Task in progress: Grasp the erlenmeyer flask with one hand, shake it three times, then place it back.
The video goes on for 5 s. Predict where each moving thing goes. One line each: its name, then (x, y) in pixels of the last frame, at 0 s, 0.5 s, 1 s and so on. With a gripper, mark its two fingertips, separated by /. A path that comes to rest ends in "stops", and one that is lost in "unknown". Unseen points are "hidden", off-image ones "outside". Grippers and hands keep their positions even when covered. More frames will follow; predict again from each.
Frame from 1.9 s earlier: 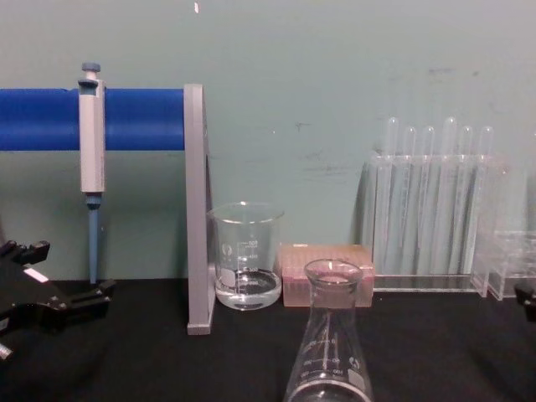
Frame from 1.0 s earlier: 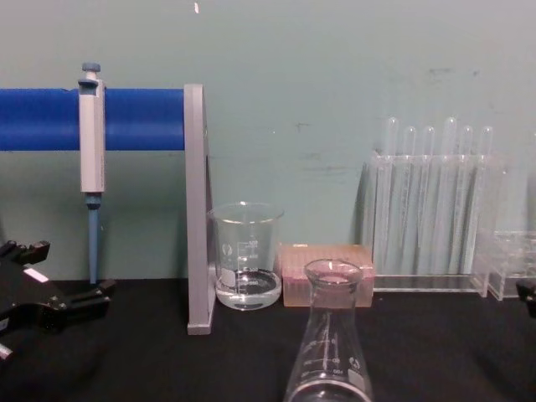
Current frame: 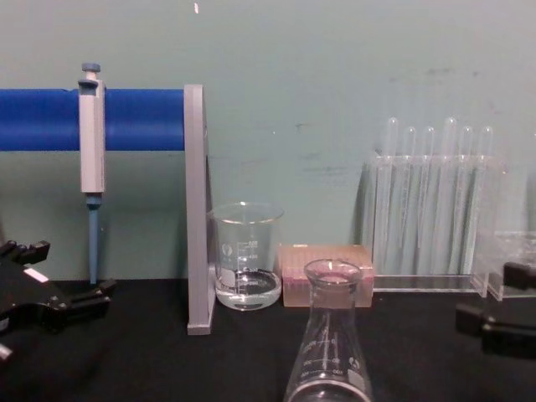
robot's right gripper: (462, 313)/(510, 272) (401, 333)/(441, 282) (370, 329)/(408, 281) (344, 329)/(380, 286) (321, 327)/(356, 286) (305, 322)/(341, 283) (297, 318)/(333, 280) stops

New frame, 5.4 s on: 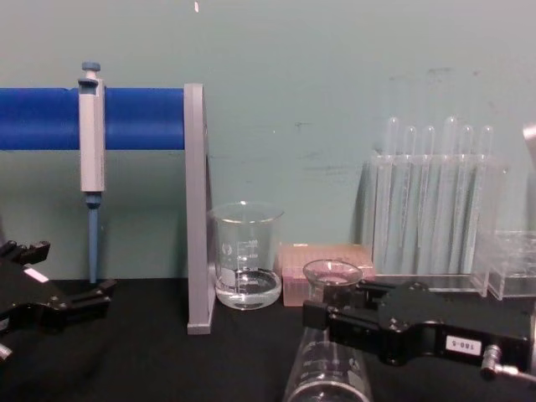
glass erlenmeyer flask: (329, 354) (329, 354) (330, 349) (348, 267) (373, 207) (393, 193) (342, 205) (263, 222) (269, 220) (384, 194) (486, 195)
robot's right gripper: (306, 306)/(323, 289) (307, 306)/(323, 289) (310, 299)/(326, 283) (329, 210)/(347, 198) (359, 134)/(382, 127) (388, 127)/(415, 122) (347, 135)/(372, 129) (229, 149)/(254, 138) (238, 154)/(263, 143) (371, 128)/(397, 122) (478, 131)/(507, 126)

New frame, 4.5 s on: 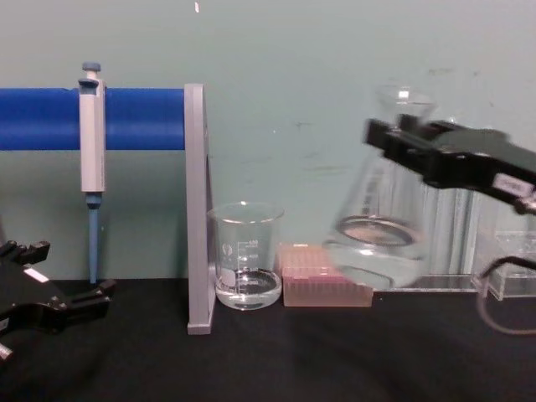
glass erlenmeyer flask: (384, 194) (486, 195) (400, 207) (313, 225) (291, 228) (341, 218) (410, 210) (479, 201) (360, 216) (312, 240) (312, 277)
robot's right gripper: (371, 128)/(397, 122) (478, 131)/(507, 126) (419, 137)/(445, 132) (284, 155)/(308, 147) (263, 158)/(287, 149) (362, 134)/(386, 128) (498, 129)/(526, 124) (466, 137)/(493, 132) (346, 149)/(370, 142) (295, 170)/(317, 162) (294, 197)/(314, 187)

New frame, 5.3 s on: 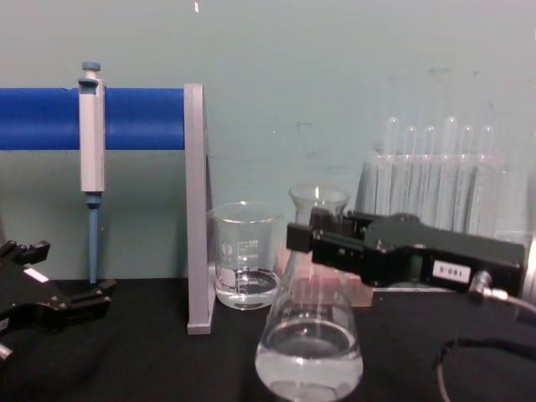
glass erlenmeyer flask: (312, 300) (304, 330) (296, 347) (291, 357) (292, 363) stops
robot's right gripper: (292, 231)/(310, 218) (281, 270)/(298, 255) (270, 295)/(288, 278) (265, 307)/(283, 290) (266, 313)/(283, 296) (267, 313)/(284, 296) (267, 313)/(284, 297) (260, 321)/(290, 292) (257, 326)/(295, 289) (258, 326)/(296, 288) (292, 334)/(326, 296)

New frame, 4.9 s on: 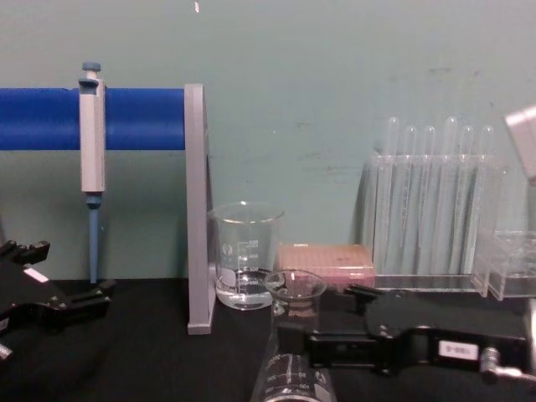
robot's right gripper: (281, 331)/(316, 294) (372, 329)/(402, 299) (420, 185)/(465, 179) (400, 217)/(456, 206) (390, 275)/(447, 262) (389, 303)/(445, 289) stops

